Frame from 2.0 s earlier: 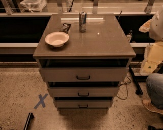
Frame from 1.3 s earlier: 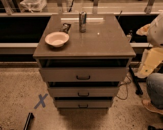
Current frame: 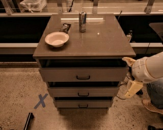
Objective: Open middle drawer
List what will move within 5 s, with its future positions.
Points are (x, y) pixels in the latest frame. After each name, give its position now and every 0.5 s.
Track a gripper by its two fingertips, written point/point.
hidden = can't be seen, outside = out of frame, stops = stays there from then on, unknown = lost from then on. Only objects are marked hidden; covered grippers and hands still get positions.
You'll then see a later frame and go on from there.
robot gripper: (123, 59)/(125, 97) (116, 69)/(117, 105) (113, 73)/(115, 107) (107, 76)/(111, 108) (100, 82)/(105, 112) (102, 83)/(105, 112) (100, 84)/(103, 112) (98, 86)/(101, 112) (98, 85)/(100, 110) (101, 85)/(103, 108) (104, 84)/(105, 106)

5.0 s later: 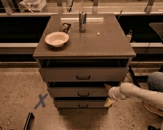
grey drawer with black handle: (83, 90) (83, 91) (83, 92) (83, 94) (83, 98) (83, 100) stops
robot gripper: (104, 84)/(105, 106) (104, 87)/(104, 106) (104, 89)/(104, 106) (104, 93)/(105, 110) (106, 102)/(110, 122) (108, 98)/(113, 126) (108, 97)/(113, 127) (108, 92)/(112, 122) (108, 88)/(111, 116) (106, 92)/(108, 110) (104, 95)/(104, 104)

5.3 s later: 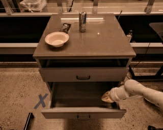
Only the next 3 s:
grey drawer with black handle: (83, 101) (83, 101) (84, 101) (84, 104) stops
robot gripper: (102, 98)/(102, 99) (98, 103)/(99, 104) (96, 106)/(97, 108) (97, 111)/(98, 113) (100, 111)/(101, 113) (104, 107)/(105, 110) (107, 105)/(108, 107)

